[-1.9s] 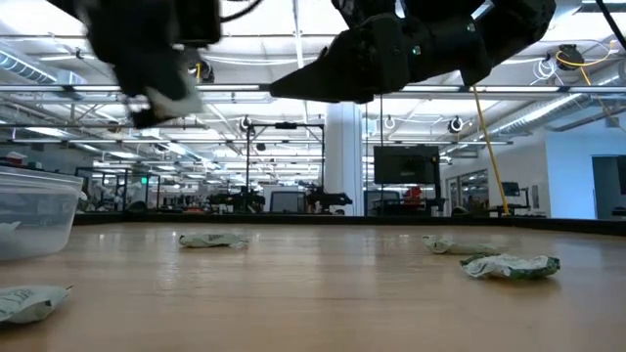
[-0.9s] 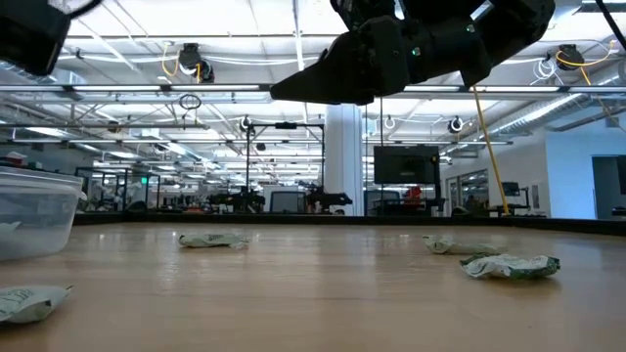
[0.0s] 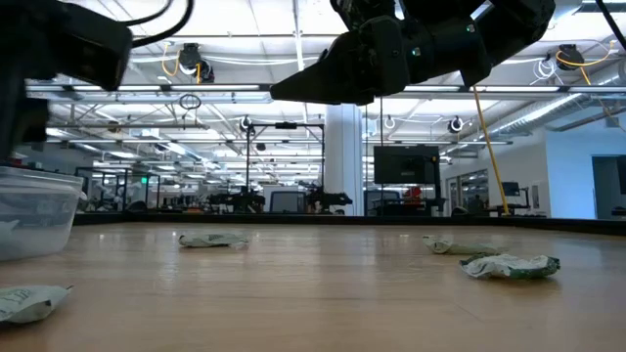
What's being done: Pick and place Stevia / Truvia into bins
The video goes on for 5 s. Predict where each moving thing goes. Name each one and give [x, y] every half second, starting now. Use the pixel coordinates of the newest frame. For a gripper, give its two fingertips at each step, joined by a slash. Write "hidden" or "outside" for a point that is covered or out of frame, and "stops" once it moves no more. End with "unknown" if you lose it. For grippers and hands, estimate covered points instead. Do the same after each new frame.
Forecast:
white and green sweetener packet: [213, 241] [213, 241] [213, 241] [155, 184] [97, 128] [49, 126] [14, 203] [18, 226] [18, 232] stops
robot's left gripper: outside [188, 134]/[189, 120] [206, 217]/[211, 211] [206, 243]/[207, 242] [181, 179]/[181, 179] outside outside [22, 199]/[10, 196] [101, 129]/[93, 119] [173, 107]/[168, 101] [180, 110]/[175, 104]
robot's right gripper: [274, 93]/[273, 95] [285, 121]/[283, 121] [286, 124]/[284, 125] [288, 128]/[286, 129] [291, 133]/[288, 133] [294, 141]/[291, 140] [294, 141]/[291, 140] [294, 141]/[291, 140] [351, 150]/[343, 150] [457, 227]/[438, 225] [452, 245]/[436, 242]

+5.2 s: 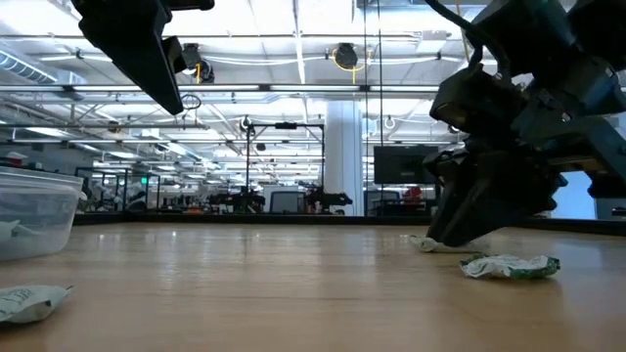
white and green sweetener packet: [447, 244] [445, 244] [445, 244] [415, 213] [386, 183] [356, 152] [324, 105] hidden hidden hidden [23, 212]
robot's left gripper: [180, 110]/[175, 104] [183, 110]/[179, 105] [183, 110]/[179, 105] [184, 110]/[179, 105] [209, 98]/[209, 91] [245, 88]/[249, 78] [273, 147]/[276, 141] [196, 92]/[198, 89] [189, 38]/[192, 34] stops
robot's right gripper: [441, 240]/[431, 238] [430, 228]/[425, 228] [420, 236]/[402, 235] [411, 256]/[403, 255] [388, 230]/[387, 230] [325, 150]/[324, 150] [301, 102]/[301, 102] outside outside outside/[5, 114] outside/[0, 41]

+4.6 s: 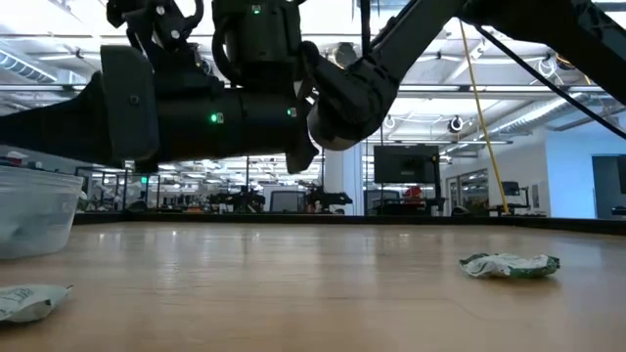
crumpled green-edged sweetener packet: [510, 266] [510, 266] [510, 266] [510, 266] [500, 264] [446, 230] [354, 170] [296, 143] [281, 138] [281, 137] [270, 127]
robot's left gripper: [189, 38]/[191, 34] [187, 39]/[189, 34] [192, 59]/[193, 56] [195, 67]/[196, 64] [200, 62]/[202, 59] [189, 66]/[187, 61] [239, 82]/[232, 77] [260, 122]/[255, 123] [255, 121]/[249, 122] [262, 124]/[257, 126] [256, 124]/[247, 125]
robot's right gripper: outside/[7, 125] outside [281, 143]/[269, 142] [567, 191]/[526, 194] [555, 269]/[516, 264] [490, 255]/[487, 255] [340, 166]/[339, 166] [303, 143]/[302, 143] [301, 141]/[301, 141] [288, 131]/[287, 131] [294, 135]/[293, 135]

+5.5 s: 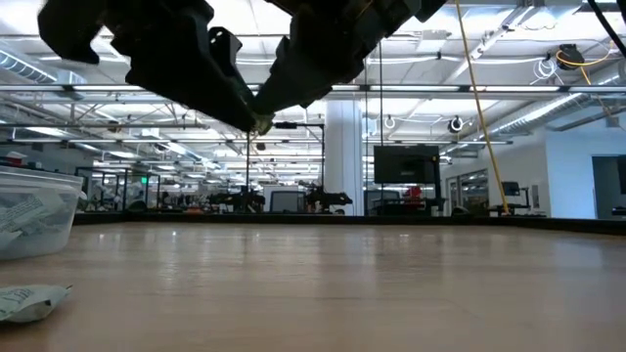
crumpled green-edged sweetener packet: [258, 115] [256, 116] [212, 125] hidden hidden hidden hidden hidden hidden hidden hidden
robot's left gripper: [260, 121]/[248, 124] [257, 118]/[254, 119] [220, 131]/[216, 132] outside outside outside [60, 161]/[42, 154] [205, 116]/[197, 105] [243, 114]/[239, 106] [253, 120]/[251, 114] [249, 122]/[247, 115]
robot's right gripper: [260, 105]/[259, 106] [257, 101]/[256, 103] [287, 130]/[280, 137] [365, 204]/[358, 200] [390, 219]/[375, 209] outside/[559, 126] outside outside outside outside outside

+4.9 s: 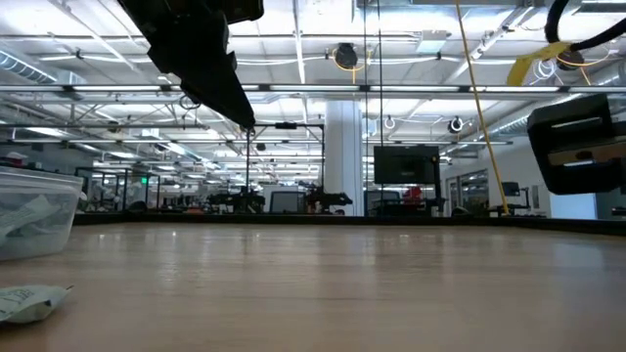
white and green sweetener packet: hidden hidden hidden hidden [301, 56] [126, 47] hidden hidden hidden hidden hidden
robot's left gripper: [251, 121]/[249, 114] [250, 121]/[247, 114] [250, 121]/[247, 114] [245, 81]/[236, 65] [155, 122]/[144, 113] [190, 68]/[191, 65] [190, 69]/[191, 66] [175, 66]/[172, 59] [163, 35]/[152, 18] [48, 116]/outside outside
robot's right gripper: outside outside outside [403, 148]/[395, 146] [291, 43]/[288, 48] [145, 2]/[147, 7] outside outside/[9, 39] [305, 62]/[287, 71] [452, 105]/[434, 110] [422, 66]/[412, 67]

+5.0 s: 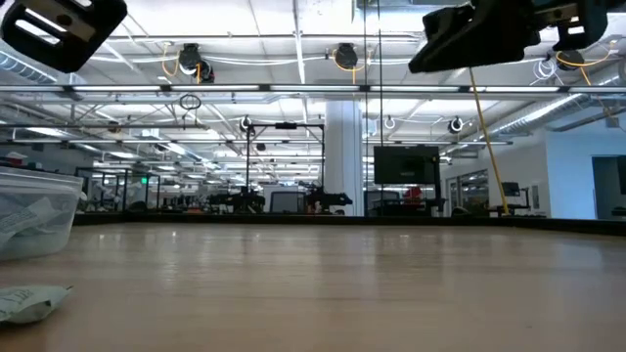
white sweetener packet with green lettering: [14, 303] [14, 303] [14, 303] [26, 302] [47, 297] [53, 292] [61, 269] [100, 150] hidden hidden hidden
robot's left gripper: outside [77, 35]/[7, 7] outside outside outside outside [42, 266]/outside [90, 220]/[87, 221] outside outside [109, 43]/[95, 37]
robot's right gripper: [422, 66]/[412, 67] [424, 13]/[416, 18] [426, 17]/[417, 22] [426, 17]/[417, 22] [426, 17]/[417, 22] [426, 17]/[417, 21] [425, 17]/[417, 21] [425, 17]/[417, 21] [426, 17]/[417, 22] [425, 16]/[417, 21] outside

